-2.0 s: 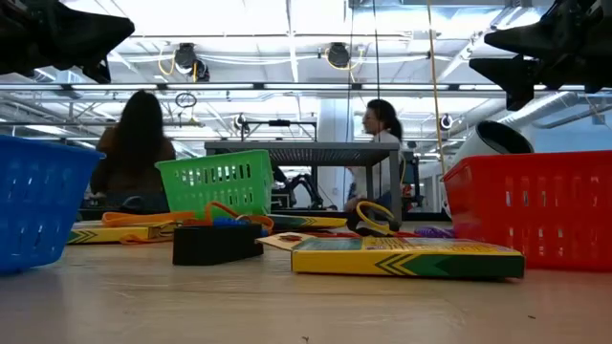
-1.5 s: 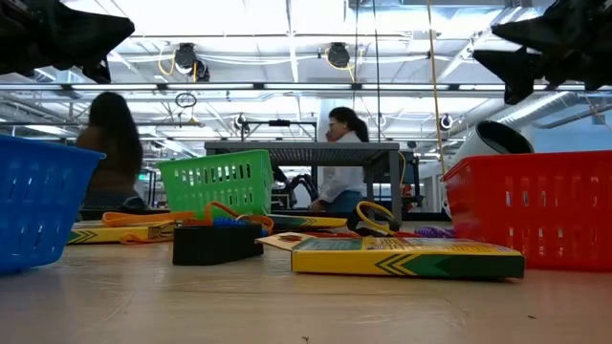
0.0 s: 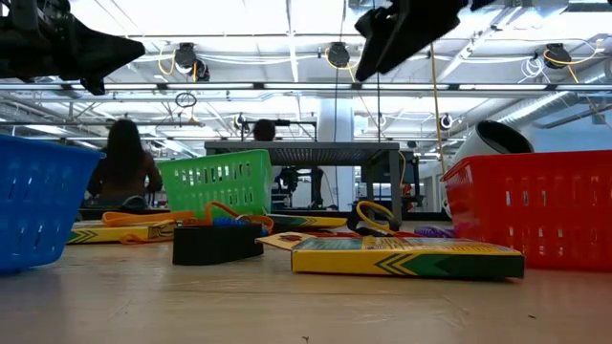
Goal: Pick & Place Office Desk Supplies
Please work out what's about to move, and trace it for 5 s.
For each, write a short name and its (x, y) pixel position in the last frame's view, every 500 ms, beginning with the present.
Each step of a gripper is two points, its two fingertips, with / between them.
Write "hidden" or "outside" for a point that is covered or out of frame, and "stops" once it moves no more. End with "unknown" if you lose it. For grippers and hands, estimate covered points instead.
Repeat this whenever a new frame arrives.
yellow cord: (378, 221) (378, 221) (378, 221) (378, 221) (378, 221) (377, 221) (376, 221) (376, 221) (376, 222) (378, 221) (384, 208)
robot's left gripper: (143, 46)/(141, 43) (146, 53)/(145, 51) stops
robot's right gripper: (377, 71)/(358, 78) (386, 110)/(364, 115) (376, 124)/(363, 132) (380, 158)/(365, 167) (382, 187)/(365, 192) (389, 201)/(372, 206) (392, 218)/(375, 222) (379, 218)/(372, 219) (380, 219)/(380, 220) (385, 221)/(385, 221) (385, 194)/(385, 194)

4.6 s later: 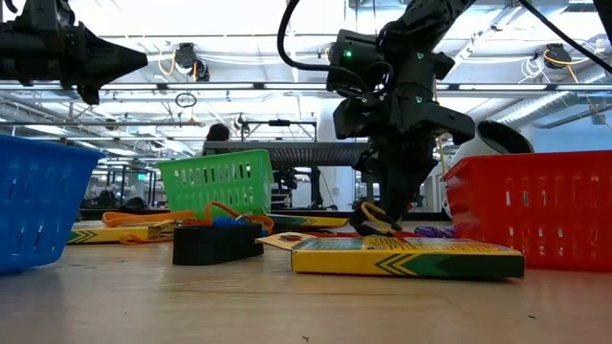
yellow cord: (379, 221) (385, 205) (345, 143) (323, 86) (352, 66) (418, 88) (484, 110) (566, 126) (555, 113) (541, 172) (558, 217)
robot's left gripper: (147, 57)/(146, 54) (146, 57)/(146, 54) (146, 57)/(146, 54) (146, 56)/(146, 53) (146, 56)/(146, 53) (146, 56)/(146, 53) (146, 54)/(145, 51) (143, 46)/(141, 42) stops
robot's right gripper: (385, 221)/(385, 221) (380, 180)/(380, 180) (345, 93)/(345, 93) (319, 31)/(319, 31) outside outside (506, 49)/(506, 49) (610, 109)/(610, 109) (555, 70)/(555, 70) (535, 165)/(534, 165) (537, 189)/(528, 193)

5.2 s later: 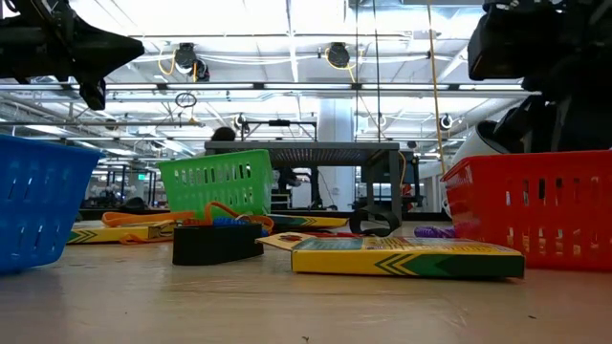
yellow cord: (564, 235) (585, 229) (591, 243) stops
red plastic basket: (534, 209) (549, 197) (560, 207) stops
purple coil keychain: (437, 232) (437, 232) (437, 232) (437, 232) (437, 232) (437, 232) (437, 232) (437, 232) (436, 232) (435, 232) (419, 199)
robot's left gripper: (142, 45)/(140, 41) (142, 46)/(140, 41) (142, 45)/(140, 41) (141, 43)/(139, 39) (129, 44)/(125, 39) (135, 50)/(132, 46) stops
robot's right gripper: (551, 186)/(532, 195) outside outside/(592, 173) (471, 36)/(454, 60) (409, 42)/(396, 58) (419, 124)/(402, 129) (429, 172)/(411, 174) (426, 196)/(412, 197) (434, 223)/(420, 223) (431, 241)/(418, 240) (427, 240)/(426, 240)

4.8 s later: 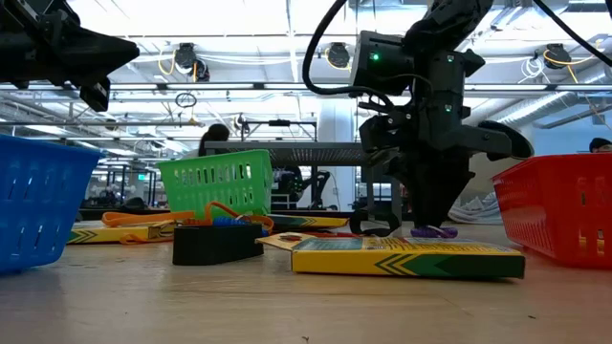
purple coil keychain: (434, 232) (396, 150) (358, 68) (312, 12) (264, 11) (247, 39) (253, 57) (253, 55) (252, 54) (253, 55) (251, 62)
robot's left gripper: (136, 48)/(134, 44) (136, 48)/(134, 43) (136, 44)/(133, 40) (120, 17)/(115, 12) (150, 18)/(139, 6) (220, 46)/(215, 29) (240, 60)/(244, 49) (252, 61)/(257, 47) (262, 68)/(265, 58) (264, 61)/(264, 60) (262, 65)/(263, 64)
robot's right gripper: (427, 242)/(423, 241) (422, 219)/(422, 219) (371, 95)/(371, 95) outside outside (252, 34)/(252, 34) (255, 41)/(255, 41) (255, 41)/(255, 41) (255, 39)/(255, 39) (255, 42)/(255, 42) (248, 25)/(255, 28)

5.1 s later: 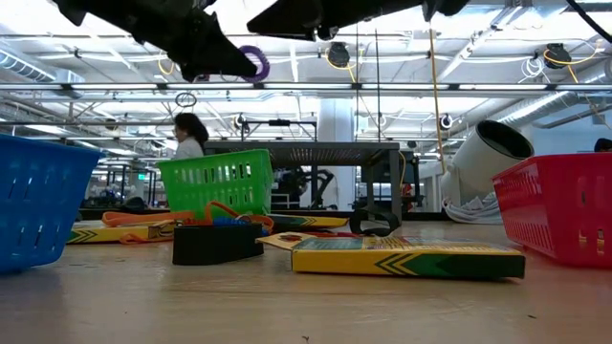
purple coil keychain: (251, 64) (196, 24) (135, 5) hidden hidden hidden hidden hidden hidden hidden hidden
robot's left gripper: (258, 69)/(258, 68) (198, 33)/(197, 31) (125, 5)/(123, 2) (25, 29)/(21, 24) outside outside (9, 97)/outside (165, 107)/(164, 76) (206, 126)/(211, 108) (224, 167)/(234, 158) (217, 193)/(228, 188)
robot's right gripper: (248, 20)/(256, 24) outside outside outside outside outside outside outside outside outside outside

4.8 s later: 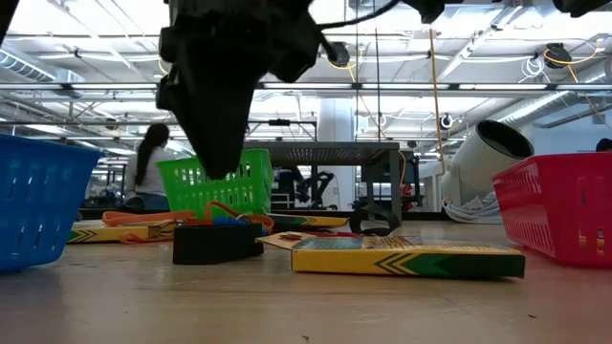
wide black band: (217, 244) (217, 244) (214, 240) (210, 237) (259, 184) hidden hidden hidden hidden (580, 145) hidden
robot's left gripper: (217, 186)/(228, 181) (207, 214)/(219, 210) (194, 250)/(208, 247) (200, 267)/(207, 266) (262, 211)/(262, 210) (333, 27)/(333, 26) outside outside (570, 140)/(570, 140) (560, 147)/(567, 145) (561, 144)/(592, 138)

